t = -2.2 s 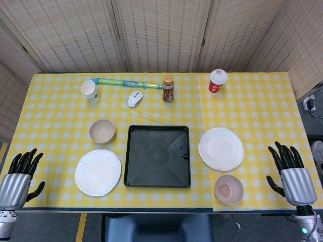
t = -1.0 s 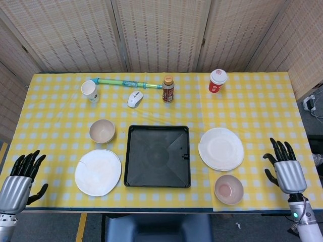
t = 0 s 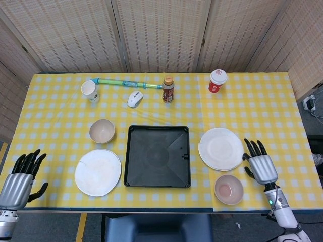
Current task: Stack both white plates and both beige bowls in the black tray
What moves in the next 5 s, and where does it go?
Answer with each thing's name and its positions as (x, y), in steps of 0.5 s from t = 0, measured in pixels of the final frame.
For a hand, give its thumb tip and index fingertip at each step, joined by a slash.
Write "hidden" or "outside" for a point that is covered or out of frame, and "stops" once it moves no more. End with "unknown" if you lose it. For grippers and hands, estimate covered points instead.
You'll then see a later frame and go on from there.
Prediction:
white paper plate: (221, 149) (221, 149) (221, 149) (220, 148) (216, 147) (195, 152) (167, 149) (157, 150) (157, 152) (159, 154) (159, 155)
left robot hand: (47, 183)/(46, 154) (47, 184)/(46, 155) (47, 185)/(45, 155) (47, 186)/(46, 156) (47, 186)/(46, 156) (47, 186)/(45, 156) (45, 185)/(42, 155) (44, 185)/(40, 155) (43, 186)/(40, 155) (42, 185)/(39, 155) (44, 186)/(42, 156)
right robot hand: (245, 167)/(244, 159) (237, 168)/(235, 160) (235, 168)/(232, 159) (234, 164)/(232, 158) (230, 158)/(229, 154) (211, 158)/(209, 153) (181, 152)/(177, 147) (170, 150)/(167, 147) (172, 154)/(165, 146) (177, 157)/(164, 142) (200, 166)/(193, 144)

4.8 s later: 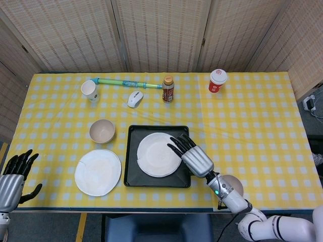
white paper plate: (98, 172) (98, 172) (98, 172) (98, 172) (98, 172) (98, 172) (98, 172) (98, 172) (98, 171) (94, 167) (100, 163)
left robot hand: (41, 184)/(38, 154) (47, 190)/(47, 160) (55, 196)/(59, 175) (66, 199)/(67, 190) (75, 199)/(75, 193) (82, 198)/(83, 191) (88, 196)/(90, 189) (90, 194)/(92, 188) (91, 192)/(91, 189) (85, 188)/(85, 185) (90, 185)/(90, 183)
right robot hand: (180, 160)/(168, 144) (229, 174)/(231, 144) (243, 180)/(246, 150) (242, 179)/(244, 151) (240, 179)/(241, 150) (238, 180)/(237, 150) (238, 180)/(237, 149) (239, 179)/(239, 149) (239, 179)/(239, 149) (238, 180)/(239, 150) (241, 180)/(243, 149)

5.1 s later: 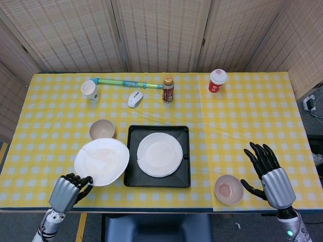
white paper plate: (101, 162) (128, 159) (144, 151) (157, 154) (161, 153) stops
left robot hand: (92, 185)/(91, 183) (117, 179)/(117, 176) (132, 171)/(134, 167) (147, 170)/(148, 167) (155, 169)/(161, 159) (152, 175)/(165, 157) (129, 173)/(139, 152) (70, 176)/(70, 161) (49, 183)/(47, 163) (50, 183)/(48, 163) (56, 184)/(56, 164)
right robot hand: (241, 180)/(244, 149) (251, 181)/(260, 150) (252, 183)/(261, 151) (256, 186)/(266, 152) (263, 183)/(276, 149) (262, 185)/(274, 151) (257, 189)/(265, 155) (239, 187)/(235, 167) (210, 173)/(203, 156) (222, 189)/(215, 171) (245, 204)/(238, 188)

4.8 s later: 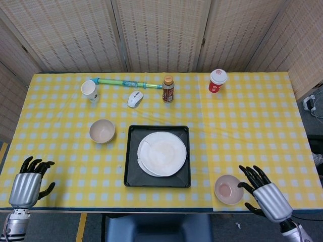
beige bowl with pink centre: (229, 190) (229, 190) (228, 188) (224, 180) (210, 165) (183, 153) (163, 145) (159, 147) (164, 148) stops
left robot hand: (55, 183)/(54, 163) (58, 186)/(59, 165) (57, 187)/(58, 166) (57, 187)/(58, 164) (56, 186)/(57, 163) (55, 186)/(55, 163) (55, 187)/(55, 163) (55, 187)/(56, 165) (57, 187)/(58, 166) (59, 186)/(60, 165) (76, 176)/(80, 158)
right robot hand: (245, 204)/(238, 186) (245, 204)/(239, 191) (240, 201)/(235, 192) (235, 192)/(232, 189) (222, 175)/(219, 172) (193, 160)/(190, 157) (173, 152)/(169, 149) (169, 155)/(164, 150) (185, 163)/(172, 146) (227, 178)/(217, 157) (254, 187)/(248, 163)

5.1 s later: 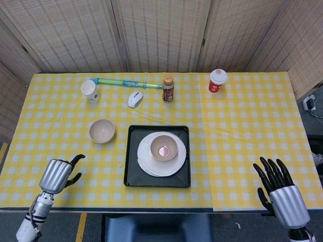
plain beige bowl: (102, 131) (102, 131) (102, 131) (102, 131) (104, 132) (115, 138) (133, 147) (146, 143) (158, 146) (164, 147) (164, 147)
left robot hand: (81, 173)/(84, 157) (95, 155)/(96, 146) (101, 147)/(103, 139) (103, 146)/(105, 139) (104, 145)/(104, 142) (111, 149)/(112, 146) (126, 162)/(128, 157) (139, 159)/(141, 155) (149, 157)/(150, 153) (157, 159)/(158, 155) (157, 161)/(161, 152)
right robot hand: (259, 189)/(253, 164) (258, 184)/(253, 160) (259, 182)/(254, 158) (259, 182)/(254, 158) (258, 182)/(254, 158) (256, 186)/(252, 162) (256, 194)/(251, 171) (258, 195)/(253, 171) (264, 193)/(260, 168) (271, 193)/(269, 167) (272, 193)/(271, 168)

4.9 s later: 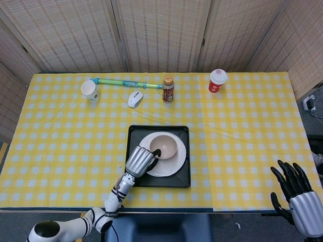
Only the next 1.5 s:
left robot hand: (157, 159)/(159, 156) (143, 167)/(151, 142) (85, 174)/(87, 146) (47, 197)/(42, 166)
right robot hand: (273, 193)/(271, 167) (270, 194)/(268, 168) (265, 189)/(262, 163) (257, 187)/(254, 160)

